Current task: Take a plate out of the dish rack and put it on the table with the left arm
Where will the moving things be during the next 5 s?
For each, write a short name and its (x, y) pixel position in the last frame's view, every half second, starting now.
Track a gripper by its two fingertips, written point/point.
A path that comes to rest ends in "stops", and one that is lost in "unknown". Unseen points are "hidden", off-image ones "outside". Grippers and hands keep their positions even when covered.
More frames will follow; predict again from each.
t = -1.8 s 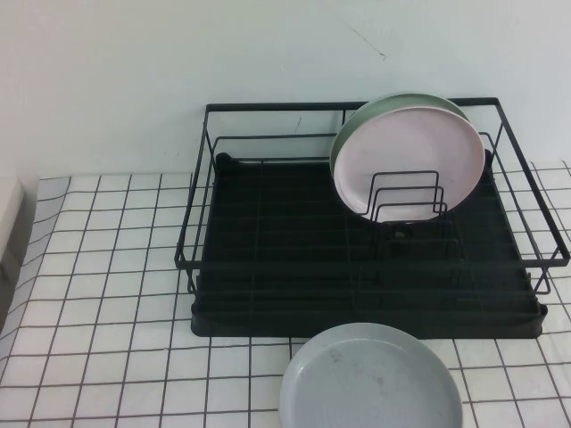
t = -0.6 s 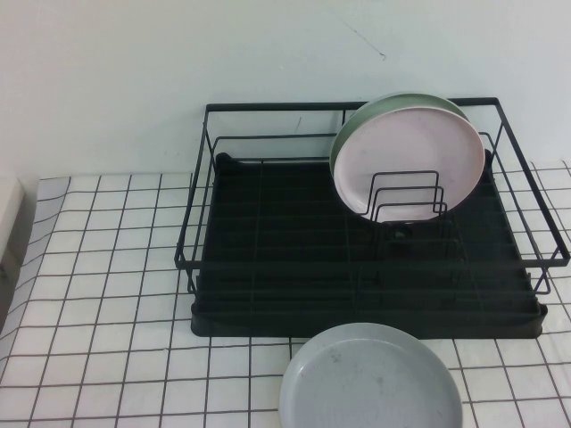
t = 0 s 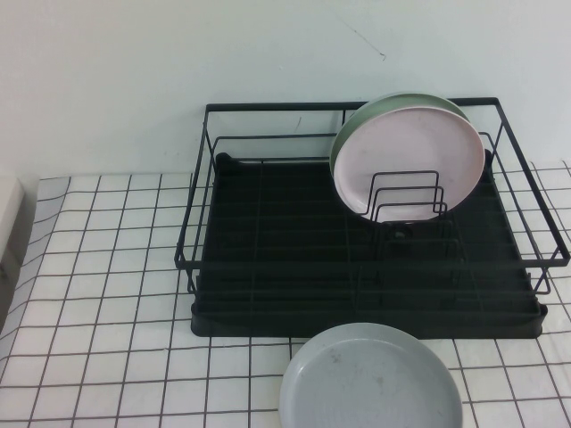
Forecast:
pink plate: (410, 165) (410, 165) (410, 165) (410, 165) (410, 165) (410, 165) (410, 165) (410, 165) (412, 165) (417, 165) (430, 101)
robot's left gripper: outside outside outside outside outside (242, 52)/(242, 52) (361, 123)/(366, 129) (358, 126)/(371, 146) (368, 125)/(380, 143) (370, 135)/(373, 138) (386, 76)/(387, 79)

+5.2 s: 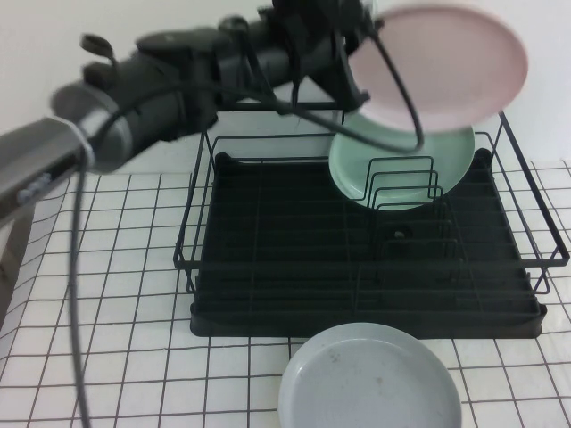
pink plate: (436, 69) hidden (309, 62) (372, 261) (395, 396) (393, 391) (400, 381) (391, 381) (382, 380) (374, 389) (371, 396)
robot's left gripper: (388, 17)/(390, 20) outside (231, 74)/(236, 75) (336, 278)/(339, 279) (315, 390)/(318, 390) (329, 368)/(331, 368) (320, 364)/(322, 365) (315, 361)/(316, 361) (309, 357)/(310, 357) (297, 359)/(317, 369) (316, 348)/(329, 354)

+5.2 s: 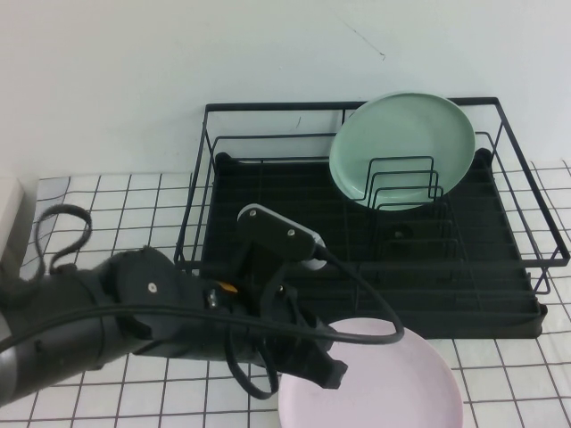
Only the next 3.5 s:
robot's left gripper: (338, 339)/(339, 340) (318, 309)/(319, 309) (129, 150)/(129, 150) (171, 262)/(171, 262) (179, 281)/(179, 282) (110, 291)/(110, 291) (3, 394)/(3, 394) outside

